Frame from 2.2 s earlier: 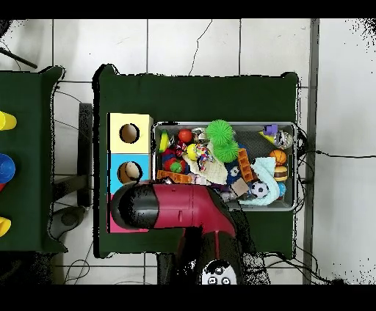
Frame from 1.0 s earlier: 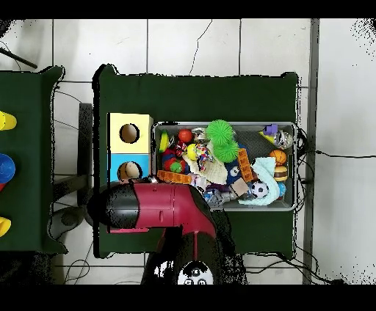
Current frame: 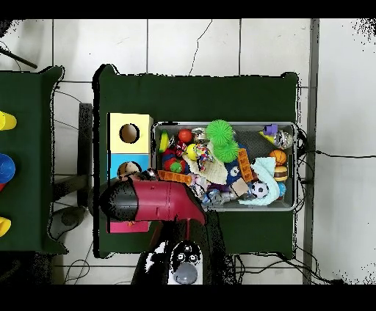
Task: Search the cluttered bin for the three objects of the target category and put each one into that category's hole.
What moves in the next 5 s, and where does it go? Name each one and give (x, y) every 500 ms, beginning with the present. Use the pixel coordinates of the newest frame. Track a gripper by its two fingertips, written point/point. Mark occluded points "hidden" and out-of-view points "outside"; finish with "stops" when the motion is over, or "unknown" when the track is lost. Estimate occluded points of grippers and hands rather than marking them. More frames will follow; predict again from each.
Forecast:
gripper: (149, 177)/(149, 177) (145, 179)/(145, 179) (137, 181)/(137, 181) (137, 190)/(137, 190) (139, 201)/(139, 201) (141, 207)/(141, 207) (134, 209)/(134, 209) (134, 207)/(134, 207) (141, 198)/(141, 198) (144, 198)/(144, 198) (147, 201)/(147, 201)

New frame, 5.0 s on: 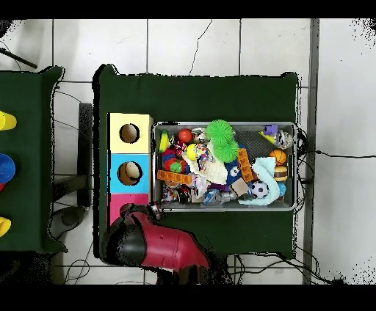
gripper: (148, 203)/(148, 203) (155, 208)/(155, 208) (169, 196)/(169, 196) (176, 195)/(176, 195) (175, 196)/(175, 196) (178, 198)/(178, 198) (178, 201)/(178, 201) (175, 195)/(175, 195) (174, 191)/(174, 191) (169, 191)/(169, 191) (167, 191)/(167, 191)

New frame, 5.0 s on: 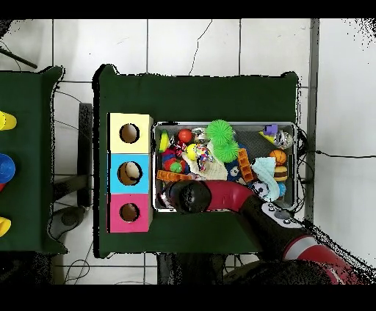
long orange toy brick: (175, 177) (174, 176) (173, 174) (175, 173) (178, 171) (178, 171) (179, 171) (179, 170) (179, 170) (181, 169) (183, 166)
gripper: (167, 191)/(167, 191) (166, 191)/(170, 187) (164, 190)/(173, 184) (165, 188)/(173, 181) (168, 186)/(176, 179) (169, 186)/(177, 179) (169, 186)/(177, 179) (169, 186)/(177, 179) (169, 186)/(177, 179) (170, 184)/(177, 176) (171, 180)/(178, 173)

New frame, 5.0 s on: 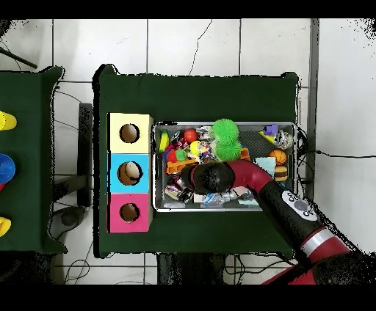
long orange toy brick: (183, 166) (183, 166) (183, 166) (183, 165) (183, 165) (185, 165) (189, 164) (187, 159) (186, 152) (186, 154) (191, 161)
cream cloth: (211, 162) (211, 162) (211, 162) (211, 162) (211, 162) (212, 161) (215, 160) (215, 159) (215, 156) (214, 153) (209, 149)
gripper: (172, 180)/(179, 173) (172, 181)/(179, 173) (173, 181)/(179, 173) (173, 180)/(179, 172) (173, 180)/(179, 172) (175, 179)/(181, 171) (182, 176)/(188, 169) (184, 172)/(191, 164) (189, 168)/(195, 160) (199, 160)/(206, 151) (208, 148)/(216, 140)

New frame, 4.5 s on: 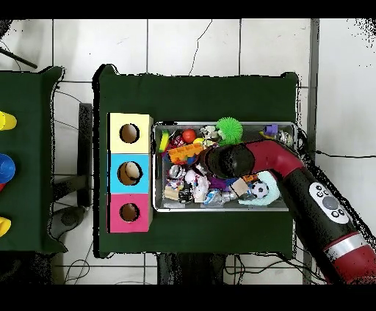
long orange toy brick: (186, 153) (190, 161) (192, 164) (192, 164) (192, 164) (192, 164) (192, 164) (192, 164) (192, 164) (192, 164) hidden
cream cloth: (215, 153) (209, 150) (207, 147) (207, 145) (207, 143) (205, 147) (204, 147) (204, 147) hidden hidden (204, 147)
colourful patterned wrapper: (210, 146) hidden hidden hidden hidden (220, 141) (220, 141) hidden hidden hidden (220, 141)
gripper: (196, 163)/(203, 154) (207, 150)/(215, 142) (209, 146)/(217, 138) (214, 139)/(222, 131) (221, 131)/(230, 124) (230, 122)/(239, 115) (229, 126)/(238, 118) (209, 130)/(217, 121) (176, 139)/(184, 129) (156, 143)/(166, 135) (163, 145)/(173, 138)

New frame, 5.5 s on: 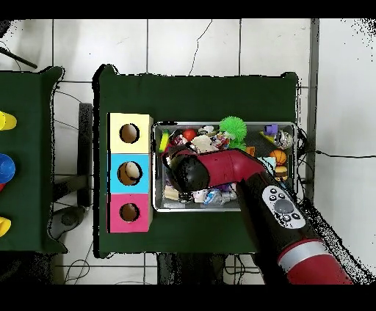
green spiky ball: (234, 148) (234, 148) (234, 148) (237, 149) (237, 149) (237, 149) (236, 150) (237, 150) (244, 147) stops
red ball: (189, 136) (189, 136) (189, 136) (193, 136) (193, 136) (192, 136) (189, 136) (192, 136) (198, 136) stops
cream cloth: (204, 147) (204, 147) (204, 147) (207, 147) (207, 146) (206, 145) (202, 143) (205, 145) (213, 153) stops
multicoloured pom-pom ball: (176, 154) (176, 154) (175, 155) (174, 154) (174, 154) (174, 153) (173, 153) (176, 154) (187, 154) stops
colourful patterned wrapper: (220, 141) (220, 141) (220, 141) (221, 143) (220, 145) (219, 145) (216, 143) (219, 145) (231, 149) stops
gripper: (174, 151)/(184, 145) (176, 156)/(186, 150) (179, 156)/(188, 151) (183, 146)/(192, 142) (182, 145)/(192, 141) (183, 143)/(188, 141) (181, 139)/(181, 139) (190, 146)/(190, 146) (214, 158)/(214, 158) (225, 157)/(225, 157) (222, 157)/(222, 157)

